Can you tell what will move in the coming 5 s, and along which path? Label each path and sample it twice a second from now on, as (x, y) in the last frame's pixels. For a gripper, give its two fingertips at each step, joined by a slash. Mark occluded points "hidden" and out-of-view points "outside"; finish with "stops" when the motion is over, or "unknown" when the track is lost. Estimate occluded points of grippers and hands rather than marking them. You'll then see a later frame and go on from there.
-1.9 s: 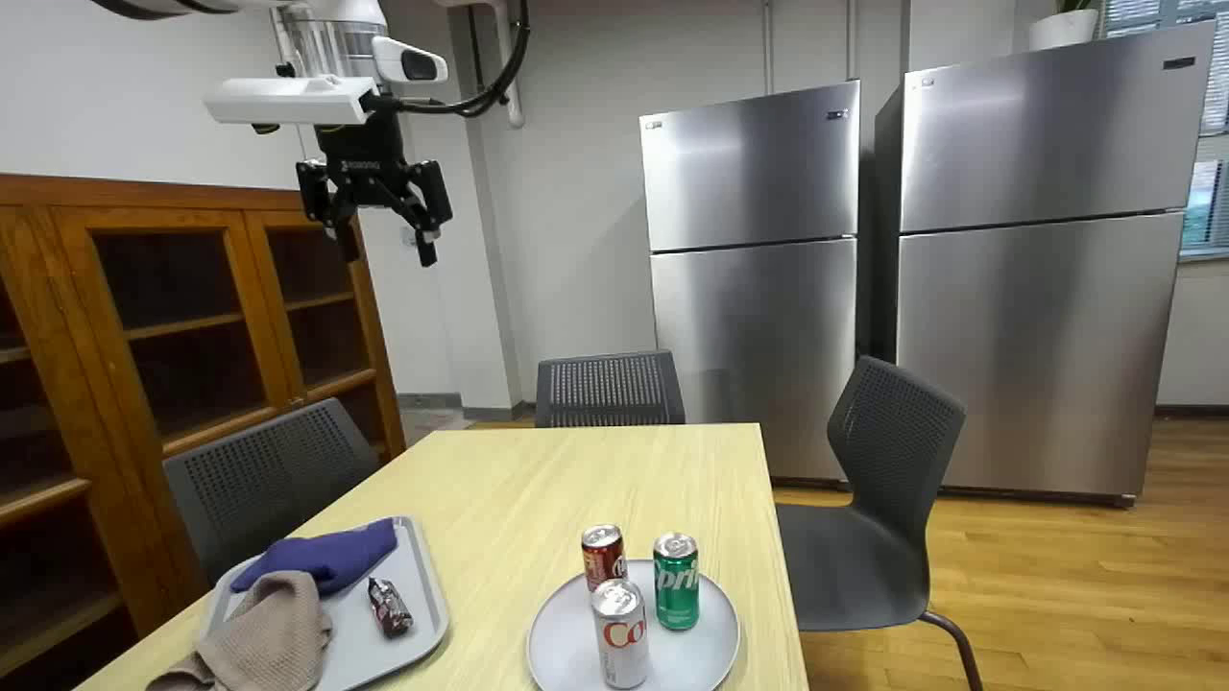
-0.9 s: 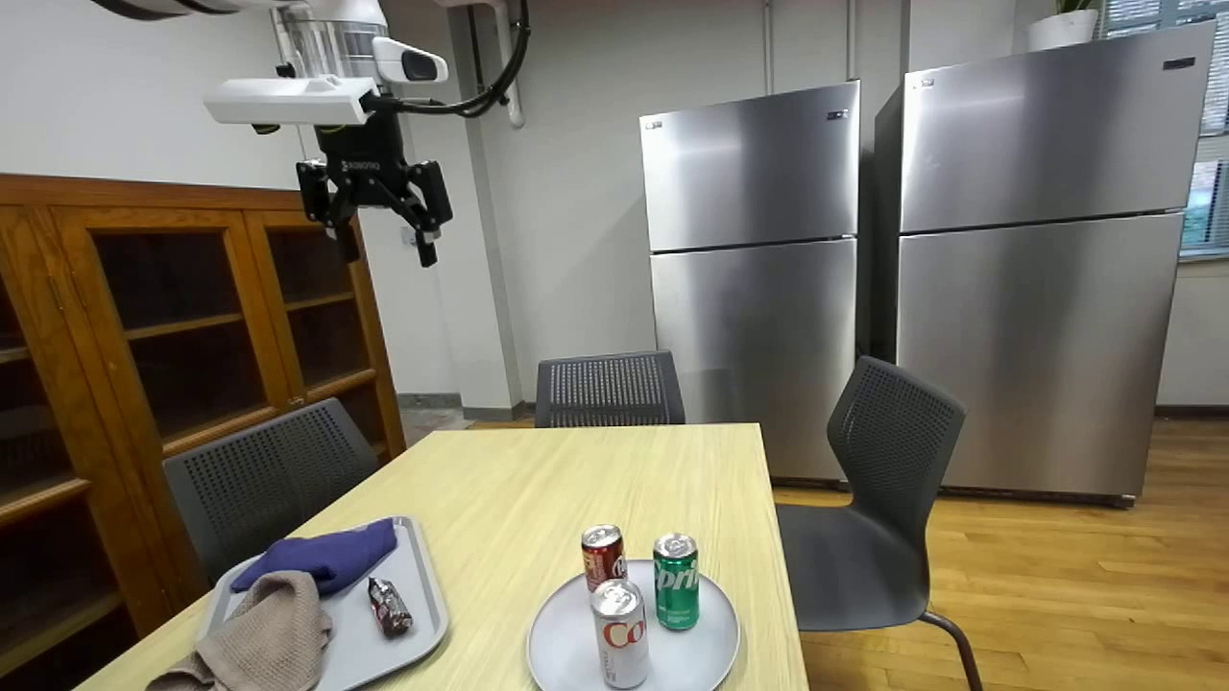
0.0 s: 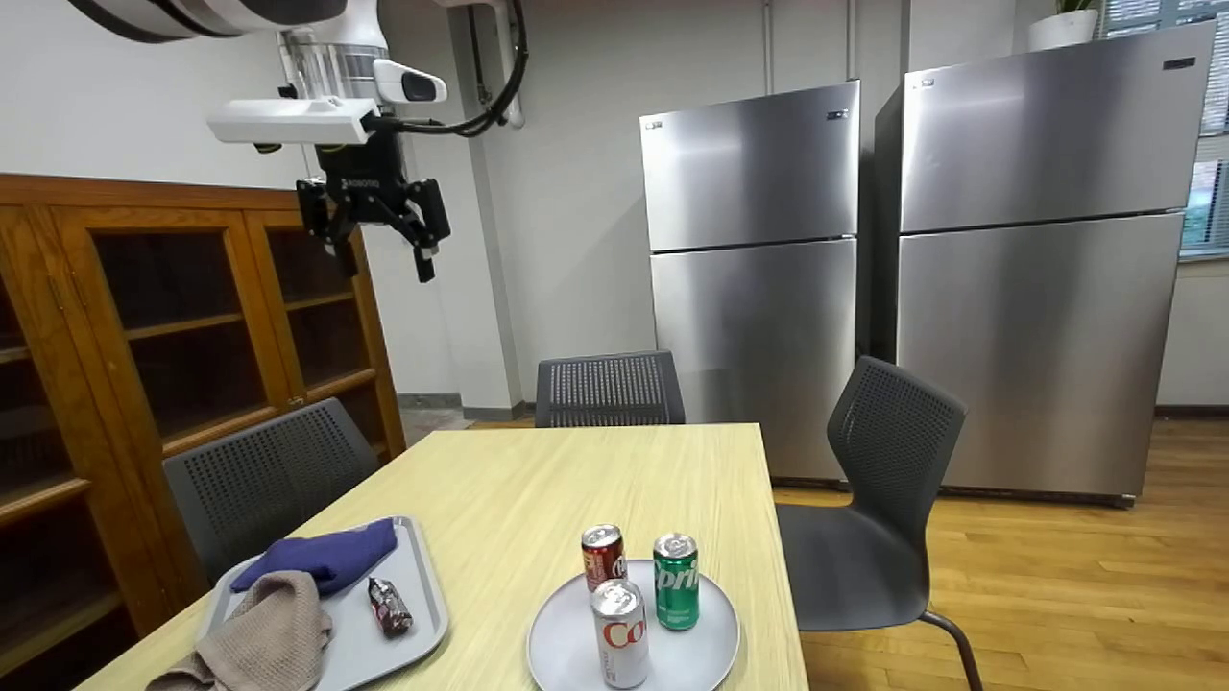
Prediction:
gripper: (429, 279)/(356, 278) (416, 315)/(346, 313) (385, 353)/(316, 352) (354, 391)/(283, 389) (336, 431)/(264, 431) (325, 466)/(253, 467) (316, 499)/(245, 500) (312, 538)/(240, 542) (306, 576)/(234, 581) (312, 599)/(243, 602) (318, 604)/(252, 605)

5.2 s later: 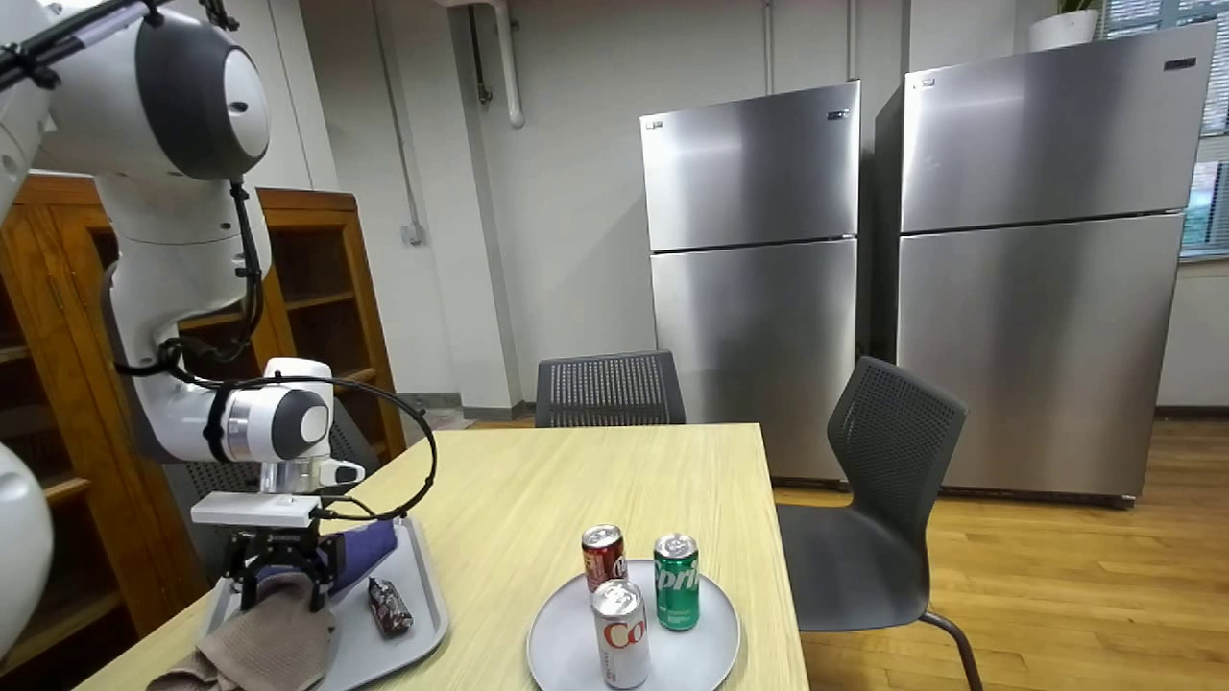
beige cloth: (259, 643) (258, 644) (254, 645) (253, 638) (262, 604) (299, 561) (356, 531) (416, 504) (458, 493) (486, 496) (495, 506)
gripper: (319, 606)/(253, 606) (316, 611)/(252, 611) (303, 619)/(263, 619) (287, 610)/(280, 610) (292, 555)/(285, 555) (315, 507)/(308, 507) (371, 476)/(365, 475) (430, 458)/(424, 457) (468, 446)/(462, 446) (496, 453)/(491, 453) (516, 469)/(511, 469)

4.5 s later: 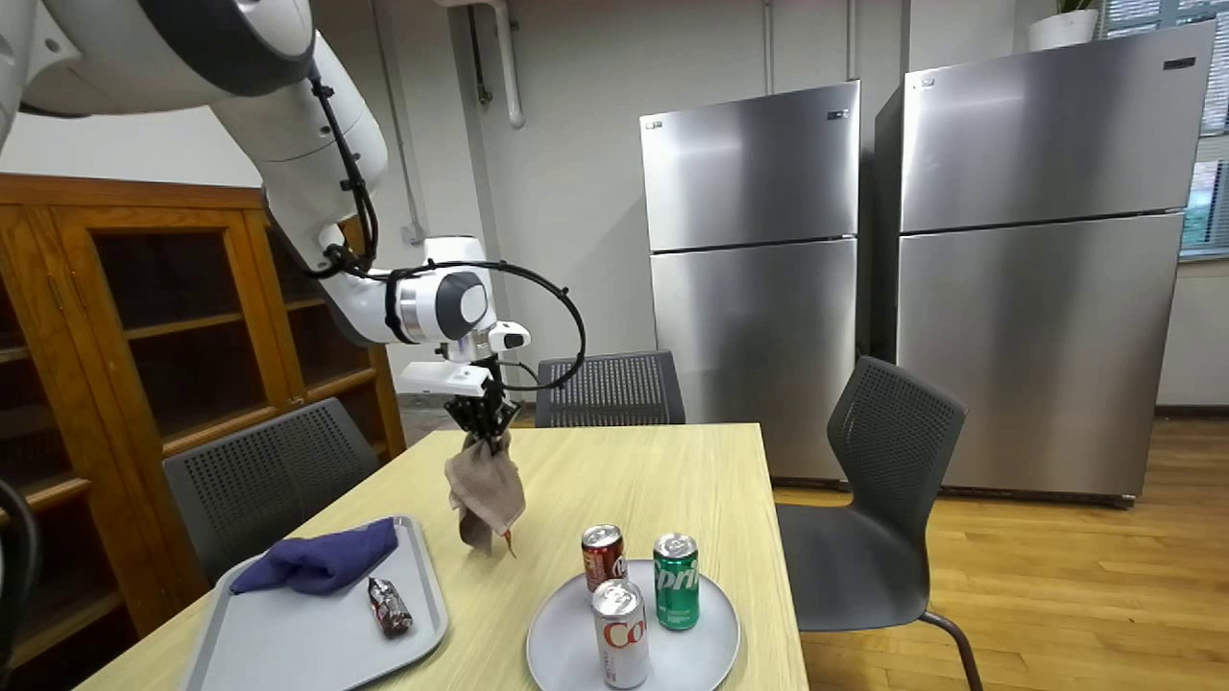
beige cloth: (486, 495) (495, 505) (504, 515) (512, 521) stops
gripper: (494, 453)/(489, 452) (515, 468)/(510, 468) (519, 482)/(515, 482) (528, 478)/(507, 475) (516, 454)/(478, 449) (466, 432)/(424, 431) (407, 440)/(361, 440) (367, 464)/(317, 464) (343, 500)/(290, 502) (334, 532)/(279, 536) (329, 544)/(274, 549)

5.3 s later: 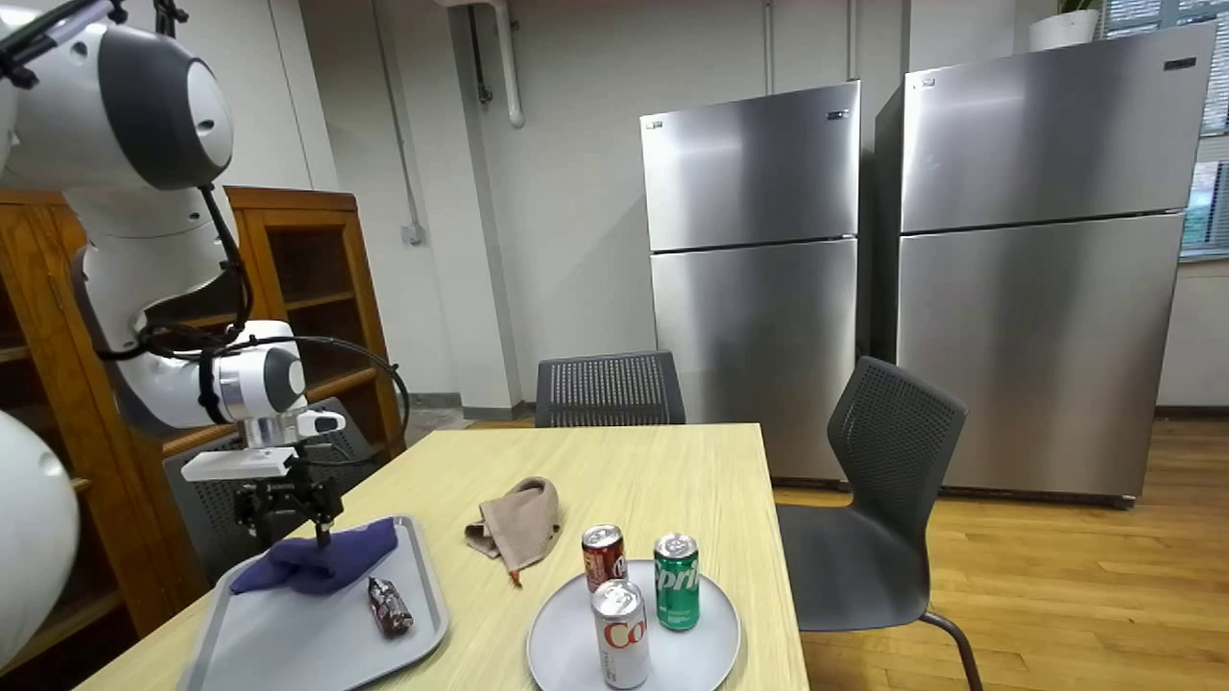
dark blue cloth: (319, 559) (319, 559) (319, 559) (319, 559) (319, 560) (320, 560) (323, 559) (328, 549) (350, 524) (402, 503) (453, 486)
gripper: (326, 542)/(271, 547) (313, 541)/(255, 547) (314, 550)/(257, 557) (325, 553)/(268, 561) (338, 553)/(283, 560) (338, 559)/(298, 564) (324, 563)/(316, 565) (325, 546)/(320, 546) (341, 505)/(337, 506) (386, 470)/(382, 470) (438, 455)/(435, 454)

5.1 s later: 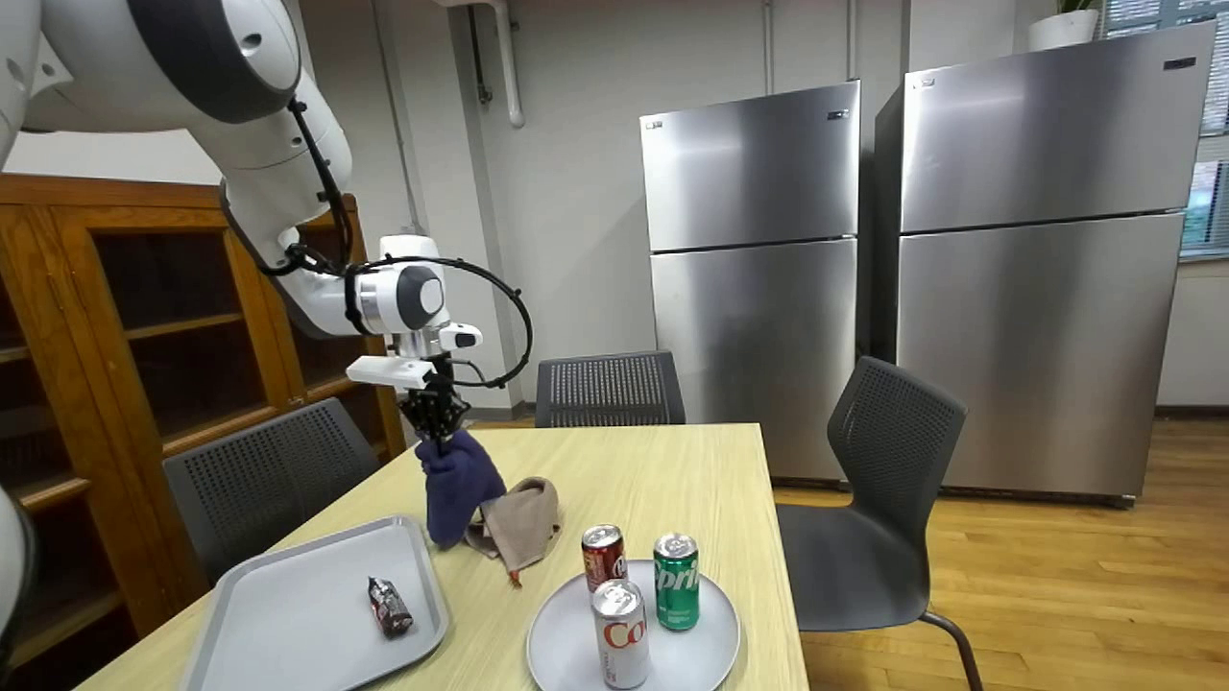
dark blue cloth: (459, 486) (484, 484) (504, 488) (515, 504) (522, 516) stops
gripper: (444, 453)/(441, 453) (487, 450)/(483, 449) (518, 464)/(515, 463) (533, 479)/(519, 476) (545, 473)/(509, 465) (529, 456)/(490, 447) (488, 447)/(442, 440) (441, 461)/(384, 461) (408, 496)/(343, 501) (402, 523)/(333, 534) (391, 554)/(319, 569)

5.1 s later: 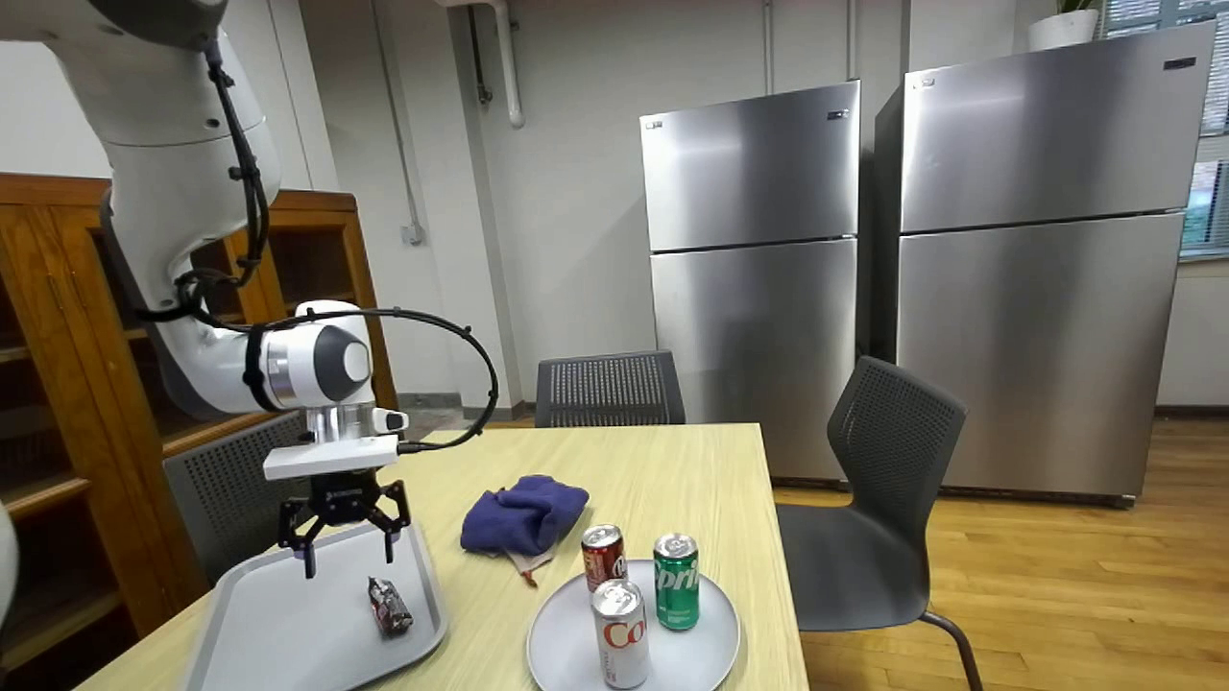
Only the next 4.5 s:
gripper: (389, 559)/(317, 574) (387, 588)/(315, 602) (395, 590)/(327, 602) (398, 589)/(330, 600) (397, 593)/(330, 604) (403, 592)/(335, 606) (405, 599)/(338, 615) (408, 602)/(342, 618) (393, 612)/(362, 620) (385, 611)/(374, 614)

